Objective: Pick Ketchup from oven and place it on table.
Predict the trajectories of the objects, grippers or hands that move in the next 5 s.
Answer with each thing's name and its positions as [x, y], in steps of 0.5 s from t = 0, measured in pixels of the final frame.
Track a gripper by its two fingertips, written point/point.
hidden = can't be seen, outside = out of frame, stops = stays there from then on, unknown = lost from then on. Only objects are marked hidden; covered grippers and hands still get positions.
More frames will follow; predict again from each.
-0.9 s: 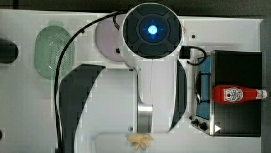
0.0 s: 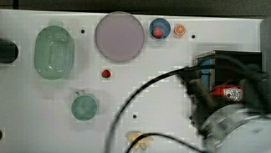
red ketchup bottle: [237, 94] [237, 94] [237, 94] [237, 94] [237, 94] hidden [246, 72] [178, 55] [166, 67] [157, 80] [156, 81]
gripper: [204, 111]/[185, 78] [244, 108]/[238, 81] [246, 109]/[243, 85] [233, 102]/[232, 81] [227, 103]/[227, 86] [234, 97]/[233, 81] [246, 89]/[241, 69] [179, 64]/[166, 44] [126, 78]/[113, 67] [146, 95]/[136, 85] [150, 92]/[142, 82]

